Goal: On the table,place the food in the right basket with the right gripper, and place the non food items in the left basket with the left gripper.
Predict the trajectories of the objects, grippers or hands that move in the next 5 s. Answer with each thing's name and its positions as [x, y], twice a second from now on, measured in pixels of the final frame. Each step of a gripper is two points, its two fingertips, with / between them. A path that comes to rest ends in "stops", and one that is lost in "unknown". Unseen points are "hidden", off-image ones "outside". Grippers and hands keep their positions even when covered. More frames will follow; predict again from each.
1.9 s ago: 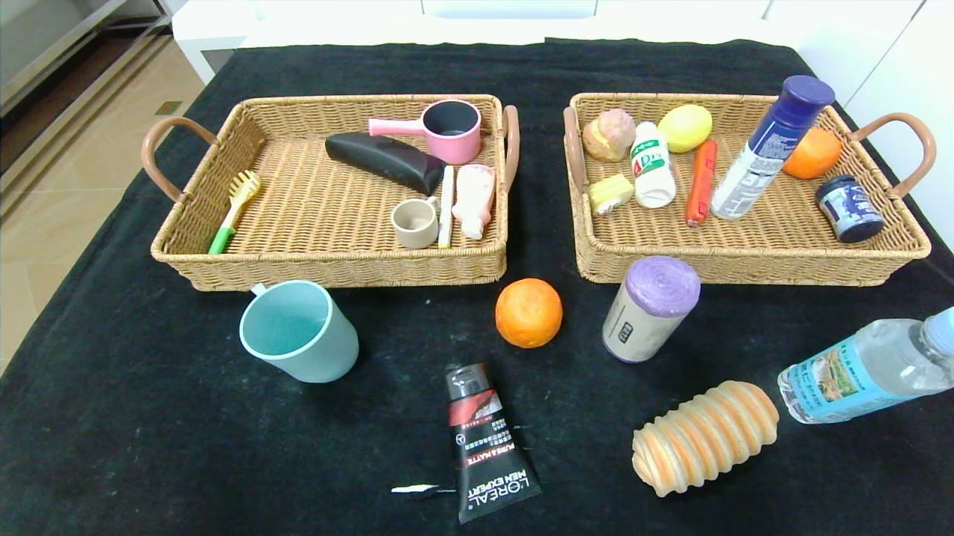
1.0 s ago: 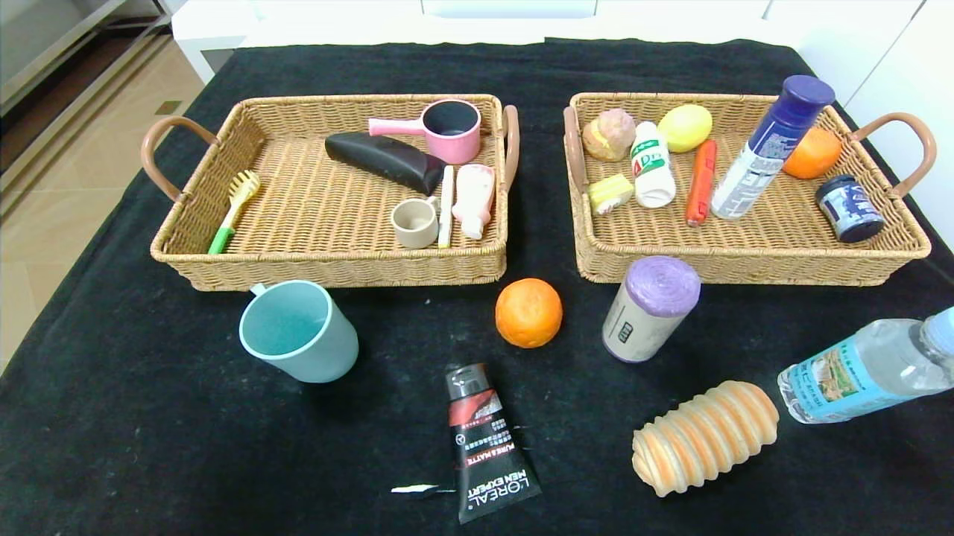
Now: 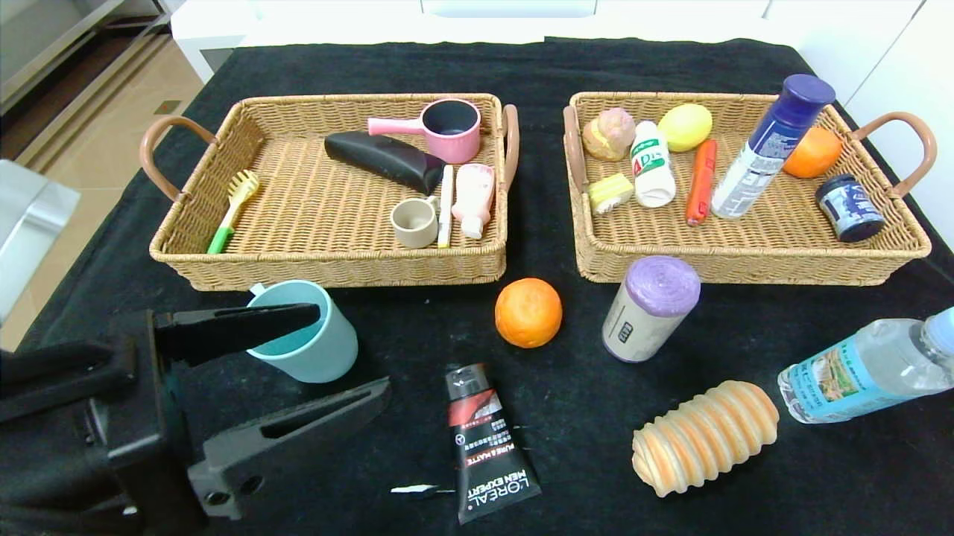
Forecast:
clear water bottle with blue label: [873, 368] [873, 368] [873, 368] [873, 368] [873, 368] [873, 368] [873, 368] [872, 368] [865, 363] [891, 269] [885, 176]
robot's left gripper: [312, 316]/[374, 394] [373, 325]/[441, 404] [372, 331]/[439, 410] [359, 330]/[426, 412] [354, 326]/[421, 409] [332, 306]/[398, 386] [328, 305]/[394, 387] [325, 308]/[389, 393] stops
robot's right gripper: outside [940, 421]/outside [942, 433]/outside [928, 420]/outside [874, 386]/outside [835, 346]/[931, 337] [836, 340]/[907, 335] [837, 346]/[895, 341] [836, 341]/[894, 336] [882, 237]/[944, 234] [887, 133]/[950, 137]

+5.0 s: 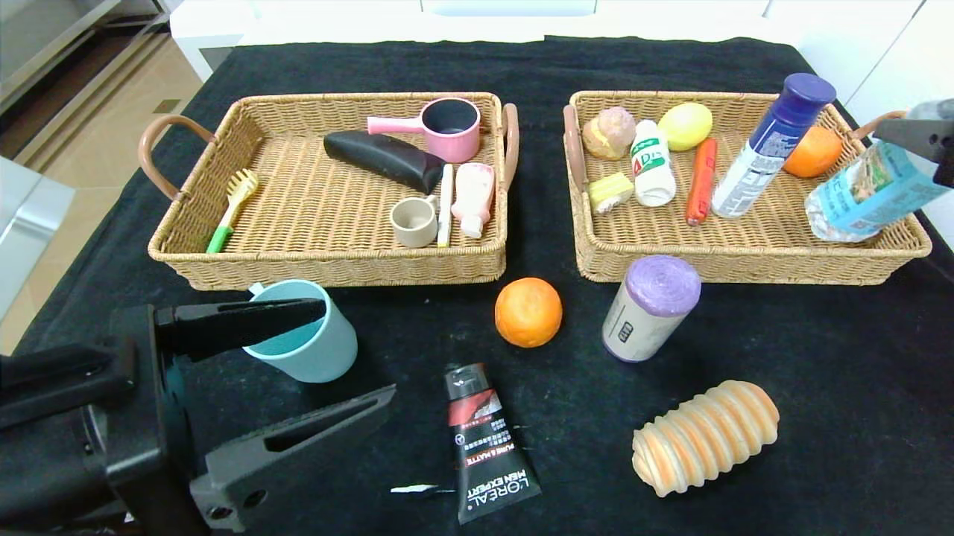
clear water bottle with blue label: [885, 176] [866, 158] [827, 169] [796, 176] [803, 179] stops
white bottle with dark blue top: [772, 146] [772, 146] [766, 143] [748, 152] [711, 203] [692, 231] stops
robot's left gripper: [322, 310]/[386, 400] [322, 316]/[386, 408] [323, 319]/[387, 410] [324, 323]/[388, 417] [325, 327]/[388, 424] [328, 333]/[391, 431] [328, 334]/[391, 432] [330, 337]/[393, 433] [332, 340]/[395, 438] stops
robot's right gripper: [887, 133]/[950, 137] [858, 118]/[914, 126] [826, 140]/[878, 148] [812, 149]/[883, 158] [820, 195]/[906, 203] [831, 236]/[938, 248] [810, 297]/[907, 336] [753, 351]/[838, 407] [716, 369]/[797, 431] [702, 379]/[781, 440] [716, 396]/[758, 428]

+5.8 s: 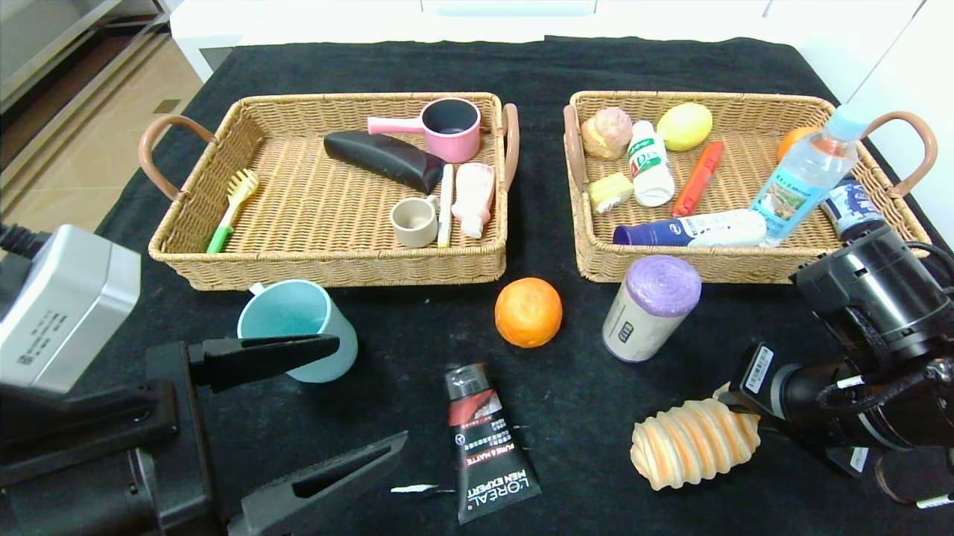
ridged bread roll: [698, 439] [706, 436] [749, 406] [773, 345] [775, 271] [776, 198] [747, 170] [715, 158] [698, 166] [685, 166] [698, 179]
robot's left gripper: [336, 346]/[398, 445] [337, 349]/[398, 448] [345, 356]/[407, 460] [346, 358]/[407, 462] [347, 358]/[408, 462] [346, 357]/[407, 461] [344, 355]/[406, 460] [342, 353]/[403, 459] stops
robot's right gripper: [727, 407]/[744, 420] [732, 400]/[748, 413] [768, 384]/[785, 397] [848, 287]/[863, 301] [866, 195]/[879, 211] [827, 161]/[839, 177] [792, 134]/[805, 148] [750, 119]/[763, 130] [725, 121]/[738, 129] [700, 118]/[748, 145] [694, 111]/[759, 145]

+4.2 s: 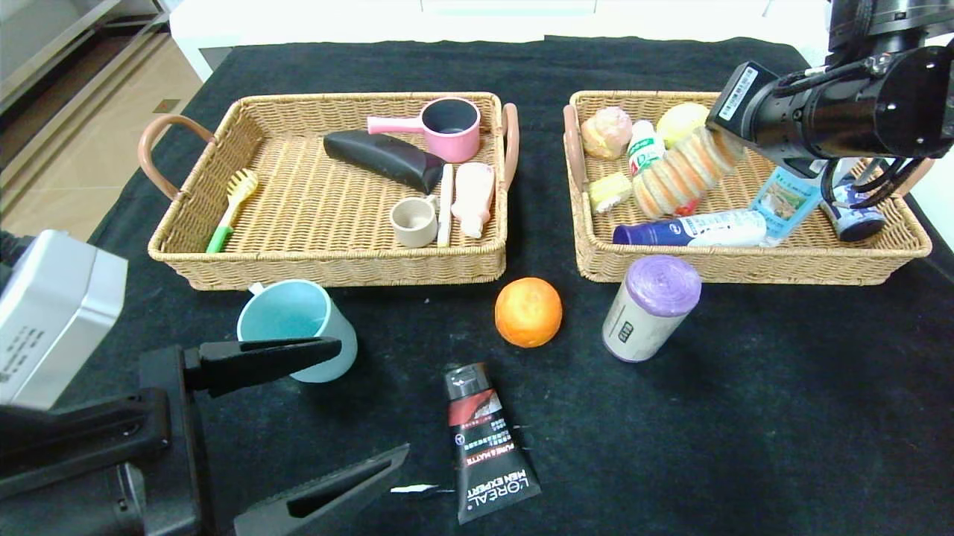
ridged bread roll: [689, 171] [688, 168] [705, 187] [711, 194] stops
robot's left gripper: [338, 350]/[399, 458] [336, 349]/[397, 458] [335, 348]/[396, 458] [334, 347]/[396, 456] [329, 339]/[391, 448] [327, 338]/[391, 443] [326, 338]/[391, 441] [277, 316]/[356, 394] [245, 307]/[332, 363] [276, 292]/[361, 336] [296, 307]/[376, 347]
robot's right gripper: [714, 123]/[742, 139] [695, 116]/[752, 147] [692, 111]/[761, 146] [702, 135]/[792, 153] [758, 228]/[838, 209] [808, 377]/[845, 293] [794, 416]/[830, 316] [817, 464]/[848, 352] [810, 469]/[842, 357] [818, 470]/[848, 356] [822, 469]/[853, 354]

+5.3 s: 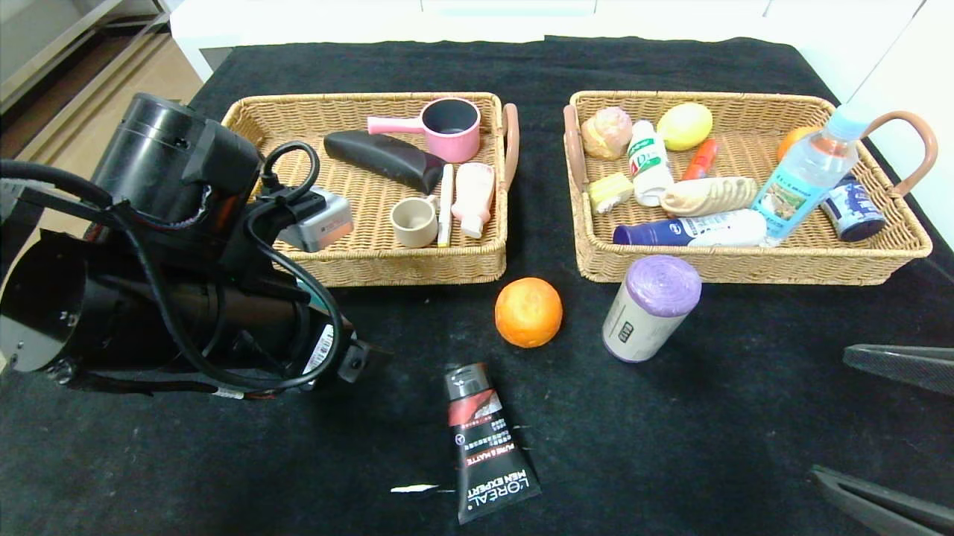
teal cup: [300, 331] [300, 331] [308, 331] [312, 331] [291, 331] [258, 282] [223, 215] [239, 164] [261, 149] [295, 168] [307, 177]
robot's left gripper: [303, 316]/[381, 354] [317, 326]/[377, 356] [345, 342]/[352, 346] [346, 344]/[353, 348] [332, 348]/[339, 352] [275, 302]/[284, 306] [241, 220]/[251, 222] [271, 168]/[280, 169] [286, 147]/[294, 148] [292, 155]/[314, 157] [273, 155]/[331, 160]
robot's right gripper: [819, 470]/[850, 356] [815, 465]/[848, 354] [813, 473]/[845, 360] [809, 480]/[841, 365] [805, 482]/[837, 368] stops

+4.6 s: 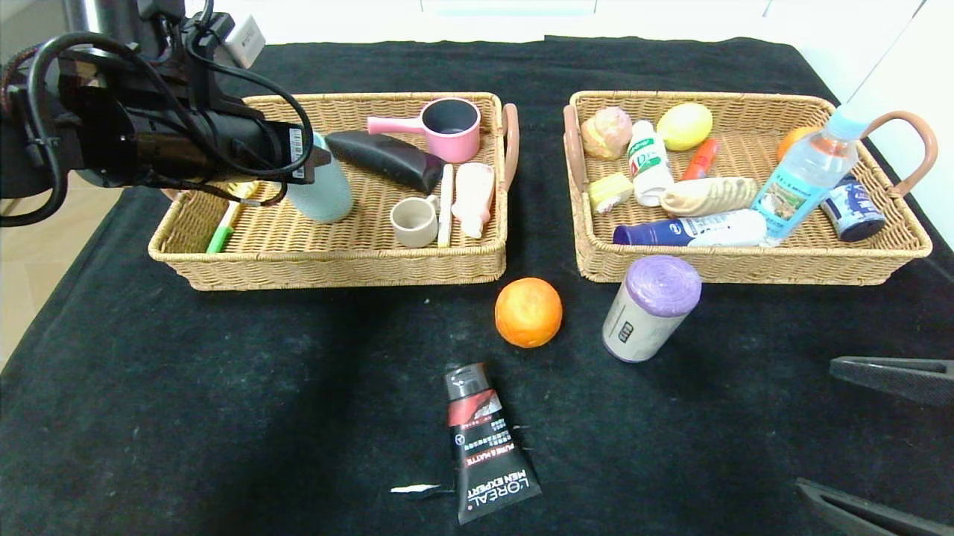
robot's left gripper: [288, 155]/[320, 158] [269, 154]/[331, 159] [277, 181]/[353, 190] [317, 232]/[416, 232] [370, 295]/[471, 283] [402, 347]/[503, 344] [418, 378]/[517, 378] [423, 396]/[518, 397] [425, 402]/[519, 403] [440, 404]/[501, 405] [446, 406]/[490, 407]

